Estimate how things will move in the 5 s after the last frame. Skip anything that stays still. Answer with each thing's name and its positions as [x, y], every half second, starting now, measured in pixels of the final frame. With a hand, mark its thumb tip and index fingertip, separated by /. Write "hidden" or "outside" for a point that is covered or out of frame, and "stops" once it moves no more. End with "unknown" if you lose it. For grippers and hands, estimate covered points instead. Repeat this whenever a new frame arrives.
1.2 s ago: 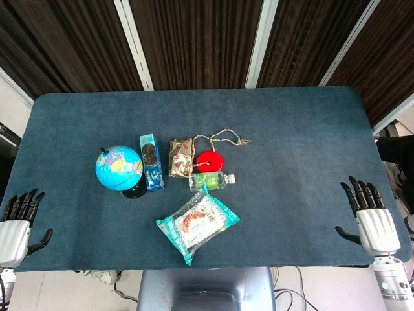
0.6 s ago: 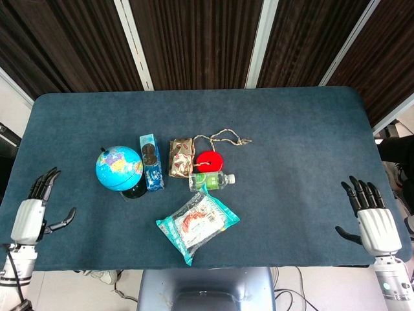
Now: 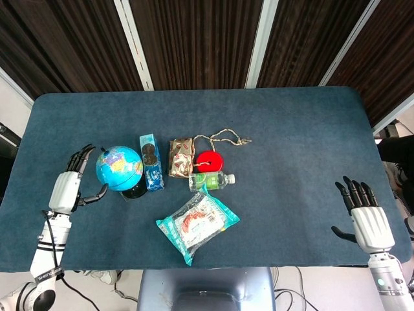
left robot hand: [106, 185]/[94, 147] [121, 181]/[110, 144] [120, 179]/[109, 143] [114, 179]/[102, 144] [105, 181]/[93, 145] [98, 181]/[84, 146] [91, 177]/[74, 142] [115, 177]/[101, 139] [129, 177]/[119, 141] [121, 179]/[109, 144] [116, 178]/[109, 142]

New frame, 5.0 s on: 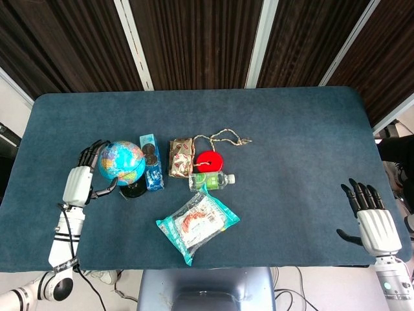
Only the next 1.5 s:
left robot hand: [116, 178]/[109, 142] [110, 176]/[98, 141] [105, 174]/[92, 139] [100, 172]/[87, 139]

